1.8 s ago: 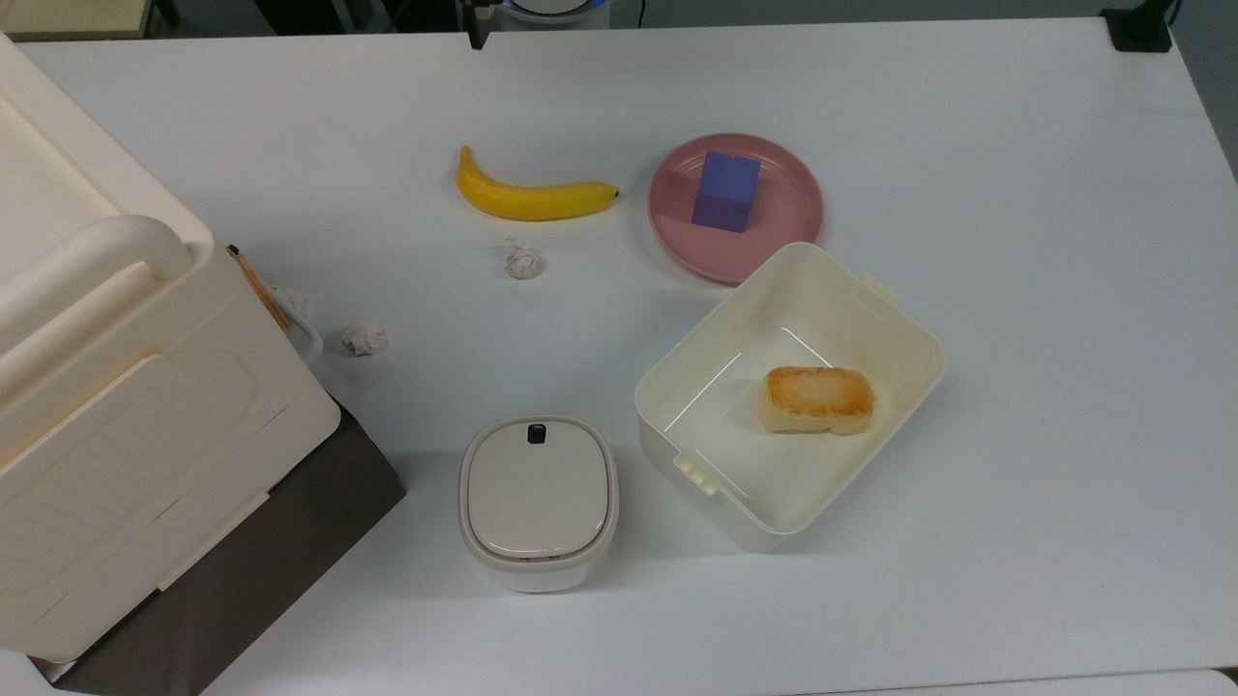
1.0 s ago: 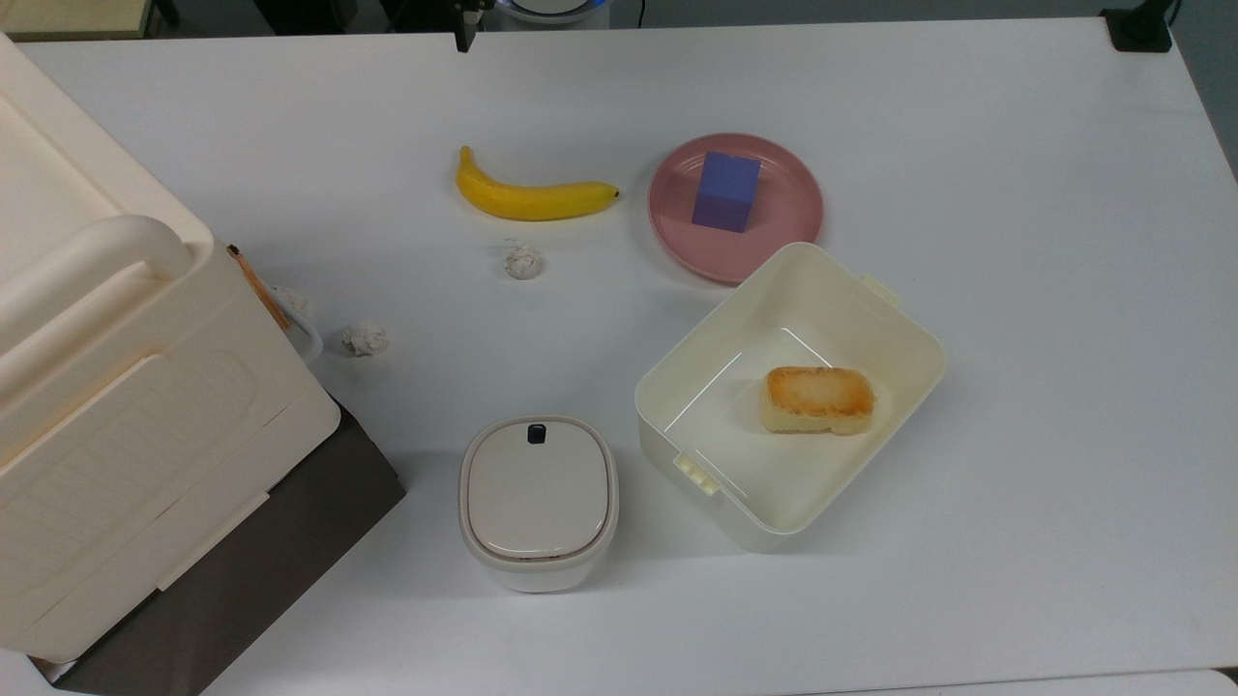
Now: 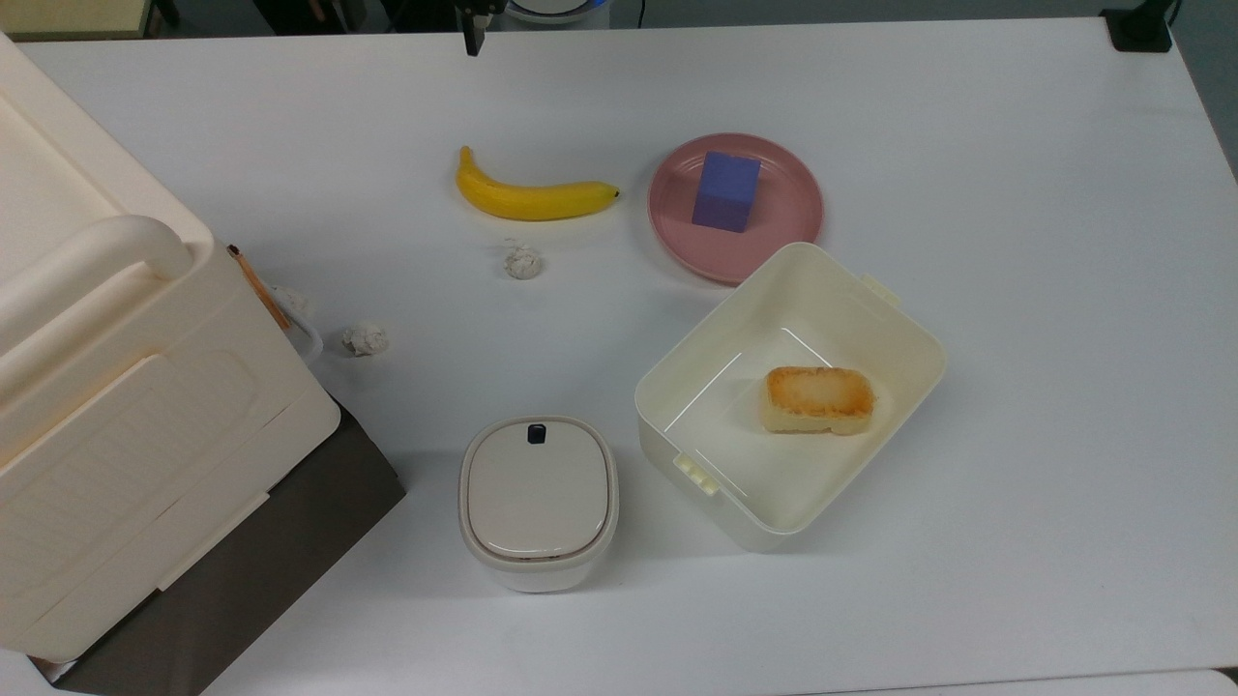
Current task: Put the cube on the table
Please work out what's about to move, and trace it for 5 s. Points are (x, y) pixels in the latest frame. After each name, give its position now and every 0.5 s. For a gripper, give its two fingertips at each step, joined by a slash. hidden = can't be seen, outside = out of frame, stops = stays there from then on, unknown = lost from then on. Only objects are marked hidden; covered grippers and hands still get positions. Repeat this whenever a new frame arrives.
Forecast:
gripper: (362, 33)/(470, 55) (404, 48)/(513, 66) (408, 49)/(516, 67) (415, 54)/(523, 71) (428, 63)/(535, 79) (459, 58)/(563, 67) (527, 65)/(623, 62) (651, 84)/(735, 76) (688, 178)/(765, 185) (712, 182)/(786, 190) (700, 182)/(770, 190)

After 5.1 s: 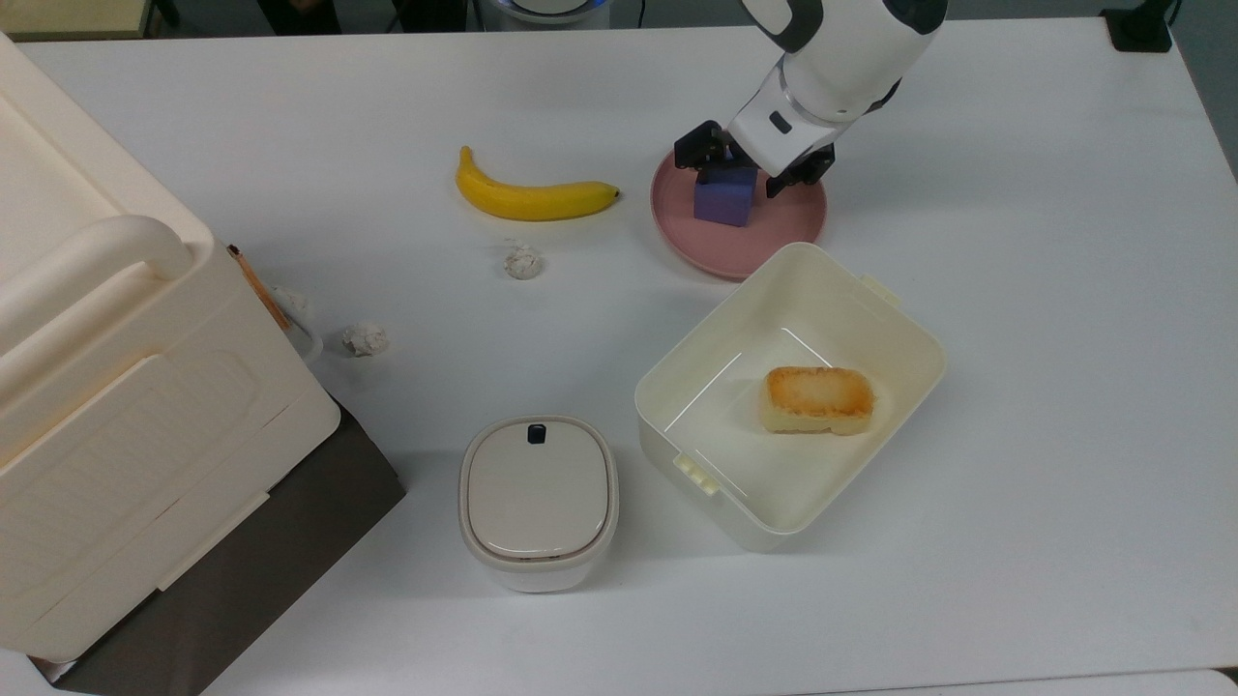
purple cube: (725, 188) (725, 186) (725, 186) (725, 186) (725, 186) (725, 186) (725, 186) (723, 186) (706, 193) (636, 216) (551, 232)
gripper: (699, 183)/(769, 191) (684, 162)/(758, 174) (673, 146)/(745, 161) (659, 126)/(730, 143) (698, 119)/(769, 139) (713, 144)/(784, 165) (694, 158)/(764, 179) (691, 167)/(747, 185) (699, 173)/(742, 186) (617, 197)/(664, 220) (534, 209)/(579, 238)

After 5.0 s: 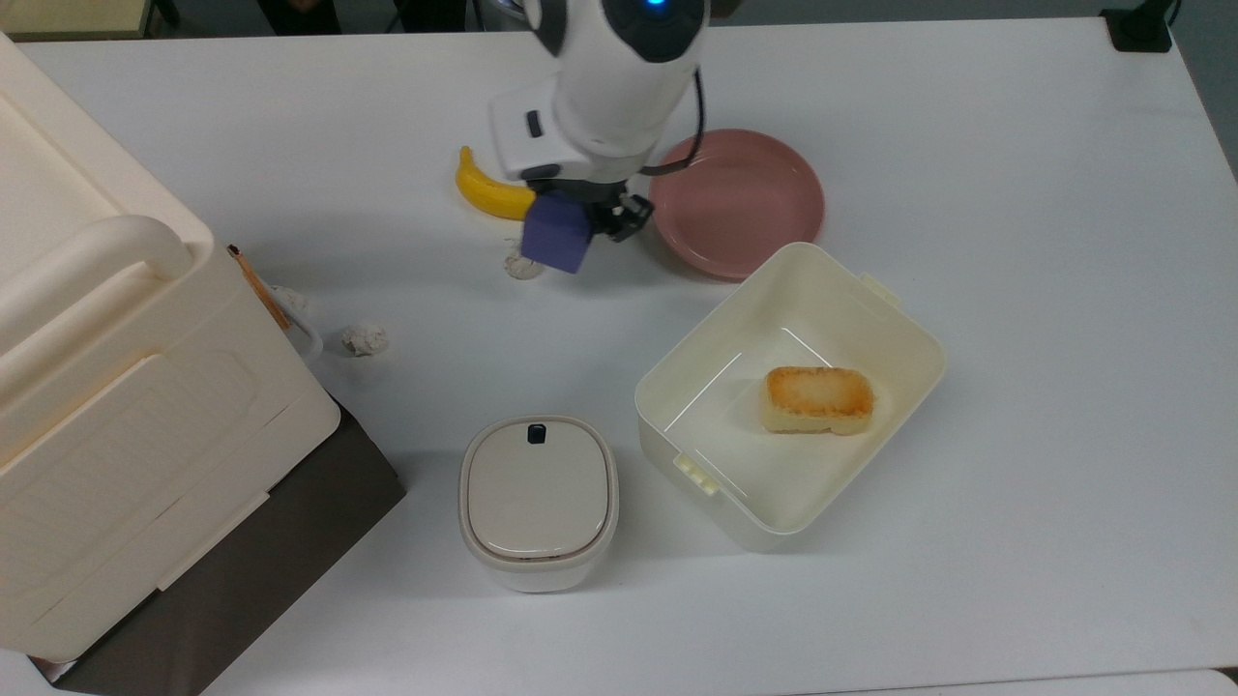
purple cube: (557, 230) (482, 256) (452, 280) (445, 295) stops
gripper: (542, 207)/(587, 236) (452, 237)/(491, 271) (437, 244)/(477, 279) (417, 231)/(478, 286) (389, 191)/(455, 253) outside/(508, 41) outside outside/(466, 24) (360, 14)/(457, 44) (393, 41)/(491, 68) (393, 40)/(490, 68)

